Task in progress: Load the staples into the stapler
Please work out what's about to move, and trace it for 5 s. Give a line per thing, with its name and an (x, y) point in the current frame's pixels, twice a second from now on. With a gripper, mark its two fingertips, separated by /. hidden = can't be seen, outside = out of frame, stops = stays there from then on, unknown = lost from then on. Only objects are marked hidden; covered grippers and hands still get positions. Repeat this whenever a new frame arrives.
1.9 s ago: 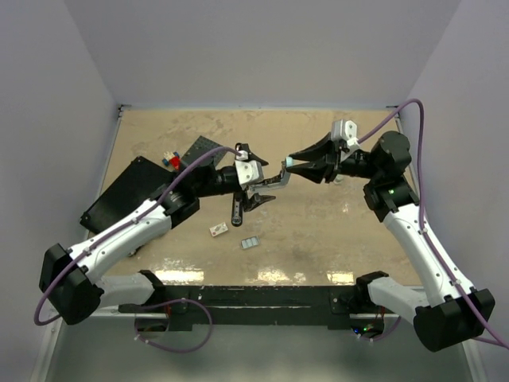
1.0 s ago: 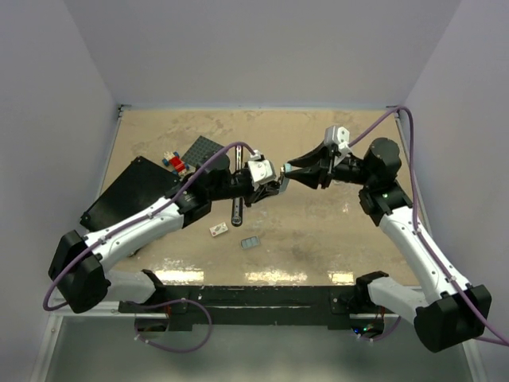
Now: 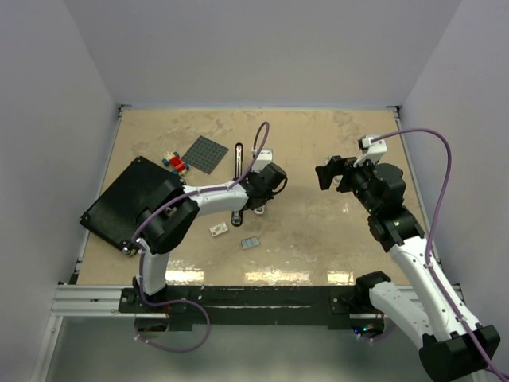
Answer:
robot's left gripper: (258, 188)/(263, 189) (253, 191)/(268, 192) (238, 189)/(265, 187) (209, 207)/(234, 203) (177, 193)/(203, 188) (162, 192)/(189, 187) stops
robot's right gripper: (317, 167)/(345, 163) (316, 168)/(343, 165) (312, 172)/(339, 168) (283, 208)/(307, 205) (239, 242)/(250, 239) (247, 244)/(252, 242) (251, 239)/(255, 238) stops

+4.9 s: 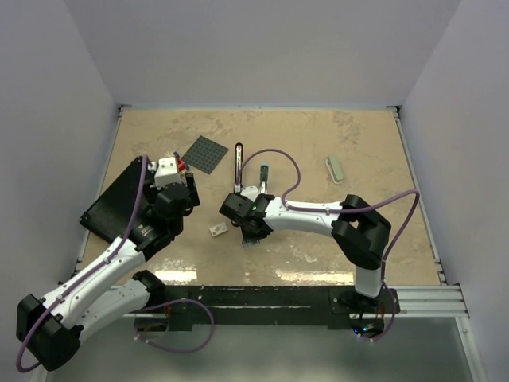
silver staple strip: (253, 242) (253, 242) (253, 242) (253, 242) (253, 242) (253, 242) (252, 237) (257, 219) (254, 211) stops
robot's left gripper: (162, 190)/(189, 186) (162, 190)/(189, 186) (162, 190)/(189, 186) (162, 190)/(189, 186) (162, 190)/(189, 186) (162, 190)/(189, 186) (163, 190)/(190, 186) (196, 192)/(221, 195) (235, 202)/(248, 207) (248, 207)/(258, 211) (246, 206)/(256, 209)
robot's right gripper: (253, 237)/(257, 236) (254, 237)/(258, 236) (253, 237)/(257, 236) (252, 238)/(256, 237) (251, 238)/(256, 237) (251, 239)/(254, 238) (250, 234)/(252, 234) (257, 213)/(259, 213) (255, 205)/(257, 206) stops

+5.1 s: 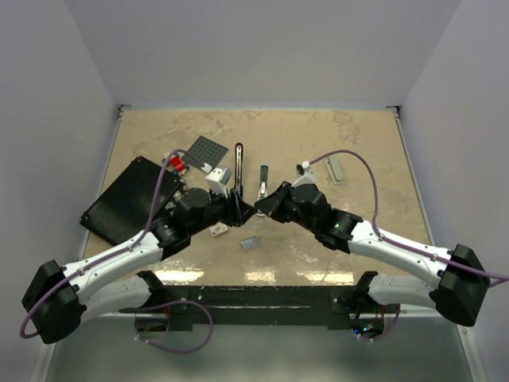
silver staple strip: (256, 210) hidden hidden hidden hidden hidden (237, 209) stops
robot's left gripper: (248, 206)/(256, 209) (251, 207)/(257, 209) (253, 207)/(255, 207) (242, 207)/(244, 208) (236, 211)/(239, 212) stops
robot's right gripper: (256, 204)/(257, 205) (256, 204)/(257, 204) (253, 202)/(259, 205) (264, 190)/(284, 197) (296, 187)/(321, 188) (298, 196)/(323, 194) stops

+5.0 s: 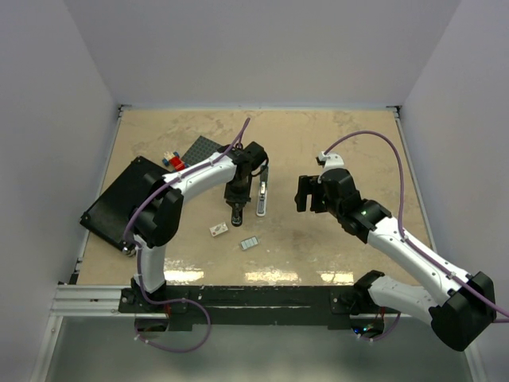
robot's left gripper: (236, 208)/(239, 209) (236, 208)/(239, 208) (236, 208)/(238, 208) (236, 209)/(238, 209) (236, 208)/(238, 209) (236, 208)/(239, 208) (235, 208)/(238, 208) (234, 209)/(237, 210) (234, 209)/(237, 209) (237, 204)/(240, 205) (229, 236)/(232, 237)

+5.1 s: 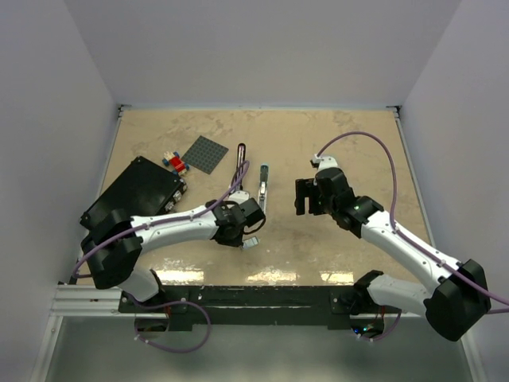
robot's left gripper: (228, 240)/(231, 241) (225, 250)/(229, 250) (224, 246)/(235, 247) (223, 245)/(231, 245) (225, 246)/(231, 246) (227, 246)/(231, 246) (235, 220)/(239, 220) (230, 198)/(233, 199) stops

